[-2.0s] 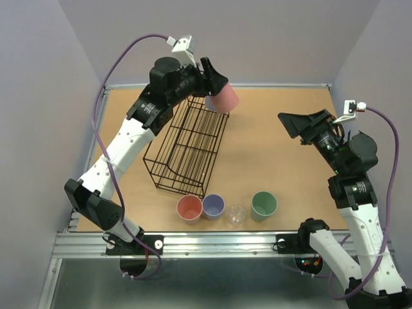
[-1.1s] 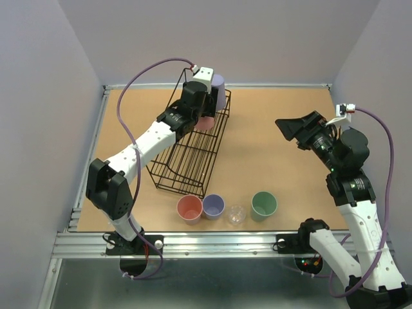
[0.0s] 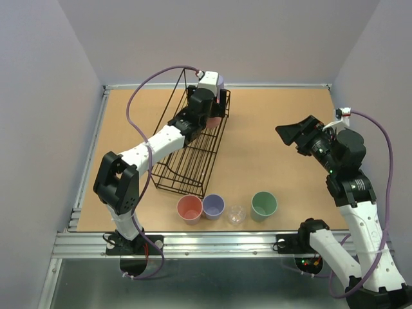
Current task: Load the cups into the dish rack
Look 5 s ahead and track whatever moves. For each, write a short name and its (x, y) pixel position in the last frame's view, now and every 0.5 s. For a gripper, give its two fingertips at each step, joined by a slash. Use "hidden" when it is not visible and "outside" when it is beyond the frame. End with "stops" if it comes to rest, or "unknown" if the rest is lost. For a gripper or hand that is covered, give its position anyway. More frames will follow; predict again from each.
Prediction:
green cup: (263, 206) (263, 206) (263, 206) (263, 206) (263, 206) (263, 206) (263, 200) (263, 185) (254, 100) (237, 52) (229, 61)
left gripper: (223, 115)/(199, 110) (223, 116)/(190, 109) (215, 107)/(179, 103) (205, 108)/(169, 106) (199, 117)/(163, 115) (197, 124)/(162, 120) (196, 127)/(160, 122) (193, 126)/(158, 122) (196, 71)/(166, 72) (218, 80)/(201, 75) (206, 76)/(203, 69)
right gripper: (276, 127)/(286, 127) (273, 133)/(286, 134) (269, 145)/(287, 149) (253, 170)/(276, 171) (245, 195)/(268, 193) (243, 205)/(262, 204) (244, 202)/(255, 200) (248, 187)/(252, 187) (251, 101)/(255, 103) (241, 62)/(245, 62) (237, 73)/(241, 73)

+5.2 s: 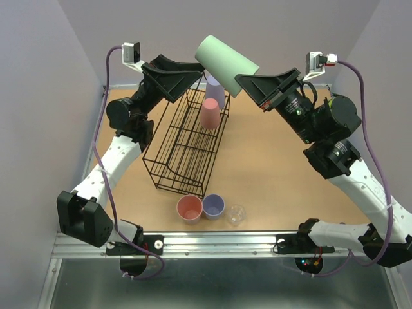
green cup: (226, 65) (216, 73) (210, 80) (207, 83) (205, 99) (204, 122) (200, 129) (204, 127) stops
left gripper: (202, 74)/(204, 66) (199, 70)/(197, 65) (197, 67)/(194, 63) (199, 70)/(193, 68) (209, 85)/(194, 87) (212, 117)/(192, 115) (207, 131)/(189, 126) (212, 129)/(193, 126) (213, 129)/(193, 126) (214, 128)/(192, 126) (213, 128)/(187, 126)
right gripper: (235, 77)/(239, 77) (227, 85)/(230, 84) (220, 92)/(224, 91) (237, 104)/(242, 103) (274, 125)/(281, 125) (276, 134)/(284, 134) (278, 137)/(287, 137) (280, 137)/(289, 137) (281, 137)/(290, 138) (279, 137)/(288, 138) (277, 140)/(288, 142)

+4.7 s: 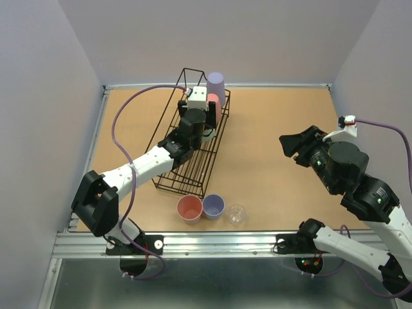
purple cup: (213, 207) (213, 207) (213, 207) (213, 207) (213, 207) (213, 207) (219, 201) (225, 196) (248, 152) (252, 91) (245, 63)
left gripper: (214, 128)/(192, 126) (213, 129)/(184, 126) (208, 128)/(174, 126) (196, 127)/(160, 126) (187, 131)/(150, 131) (182, 135)/(144, 133) (179, 136)/(141, 136) (176, 138)/(138, 138) (185, 128)/(149, 126) (204, 88)/(178, 86) (202, 72)/(200, 71)
right gripper: (279, 137)/(288, 138) (275, 142)/(288, 145) (255, 157)/(273, 160) (227, 179)/(248, 179) (218, 202)/(236, 194) (216, 207)/(230, 201) (225, 200)/(234, 197) (234, 193)/(237, 192) (254, 158)/(257, 158) (263, 96)/(266, 97) (256, 70)/(259, 70)

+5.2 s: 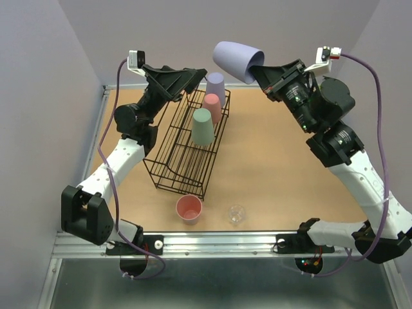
purple cup: (238, 61) (227, 62) (217, 71) (214, 76) (211, 96) (208, 115) (203, 130) (198, 142) (196, 146) (196, 146) (193, 148)
left gripper: (196, 72)/(207, 71) (197, 71)/(209, 71) (201, 66)/(203, 73) (203, 69)/(200, 77) (207, 89)/(197, 94) (210, 108)/(195, 111) (209, 127)/(191, 127) (203, 148)/(187, 141) (203, 153)/(186, 147) (205, 154)/(183, 147) (206, 156)/(177, 148)
right gripper: (249, 68)/(252, 68) (239, 68)/(243, 67) (230, 78)/(233, 76) (231, 83)/(236, 81) (246, 100)/(257, 105) (262, 118)/(277, 128) (272, 129)/(290, 143) (270, 133)/(288, 147) (267, 139)/(284, 150) (265, 147)/(281, 154) (266, 152)/(282, 159)

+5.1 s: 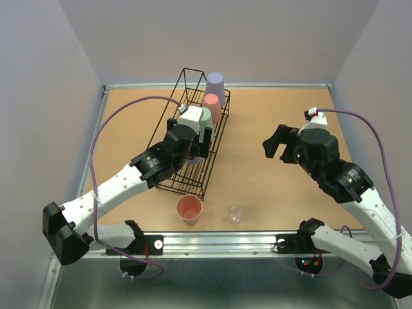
clear glass: (236, 214) (236, 214) (236, 214) (236, 214) hidden hidden hidden (274, 136) (265, 130) (259, 124) (251, 126)
left gripper: (207, 156)/(176, 148) (207, 148)/(174, 142) (210, 133)/(174, 130) (200, 132)/(165, 130) (189, 126)/(160, 127) (178, 132)/(153, 132) (176, 137)/(153, 136) (214, 132)/(196, 130) (234, 125)/(221, 123) (242, 120)/(232, 119) (245, 118)/(237, 118)
right gripper: (267, 153)/(283, 160) (253, 173)/(272, 175) (228, 211)/(252, 205) (223, 220)/(240, 216) (219, 228)/(232, 224) (221, 222)/(228, 221) (223, 214)/(227, 214) (254, 159)/(258, 159) (257, 130)/(261, 129) (251, 125)/(255, 125) (244, 127)/(248, 126)

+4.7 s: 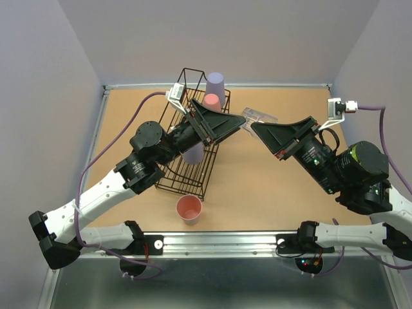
clear glass: (258, 124) (248, 127) (245, 128) (236, 131) (214, 150) (201, 165) hidden hidden hidden hidden hidden
left gripper: (246, 119)/(236, 118) (244, 118)/(236, 118) (240, 120)/(232, 120) (232, 122)/(224, 122) (215, 146)/(203, 144) (208, 166)/(192, 161) (204, 172)/(187, 168) (199, 172)/(182, 169) (199, 173)/(180, 170) (198, 175)/(173, 173) (199, 178)/(170, 174)
right gripper: (251, 125)/(255, 124) (243, 129)/(247, 127) (247, 134)/(252, 132) (267, 139)/(273, 138) (271, 151)/(284, 160) (278, 160)/(296, 175) (282, 163)/(300, 178) (279, 167)/(298, 181) (277, 168)/(297, 182) (275, 170)/(294, 183) (273, 172)/(292, 186)

